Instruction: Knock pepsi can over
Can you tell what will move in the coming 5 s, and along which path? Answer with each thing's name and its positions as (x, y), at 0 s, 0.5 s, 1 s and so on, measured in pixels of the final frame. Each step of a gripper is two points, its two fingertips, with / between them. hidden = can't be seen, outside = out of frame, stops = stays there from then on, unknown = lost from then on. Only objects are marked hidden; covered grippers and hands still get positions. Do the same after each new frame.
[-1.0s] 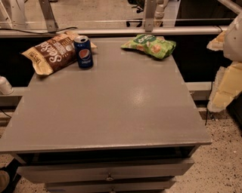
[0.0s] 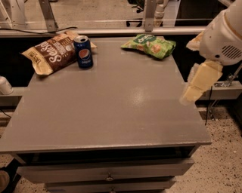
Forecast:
blue pepsi can: (84, 52) (84, 52) (84, 52) (84, 52) (84, 52) (84, 52) (84, 52) (84, 52) (84, 52) (86, 47) (91, 38)
robot gripper: (183, 102)/(188, 46) (147, 91)/(156, 44) (133, 85)/(143, 43) (128, 81)/(139, 41) (106, 73)/(119, 38) (83, 64)/(97, 37) (69, 61)/(84, 37) (69, 59)/(80, 41) (71, 55)/(77, 45) (77, 48)/(80, 41) (83, 40)/(85, 34)

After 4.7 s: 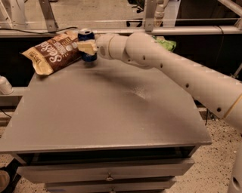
blue pepsi can: (87, 45) (93, 35) (99, 25) (104, 23) (102, 45) (106, 69) (107, 78) (107, 80) (108, 83) (109, 85) (109, 86)
robot gripper: (79, 46)/(81, 40) (85, 37)/(86, 31) (91, 27)/(92, 22) (96, 27)/(97, 21) (96, 51)/(97, 43) (102, 76)/(103, 66) (105, 87)/(105, 75) (106, 91)/(105, 77) (107, 95)/(106, 78) (111, 100)/(105, 71) (112, 99)/(107, 71)

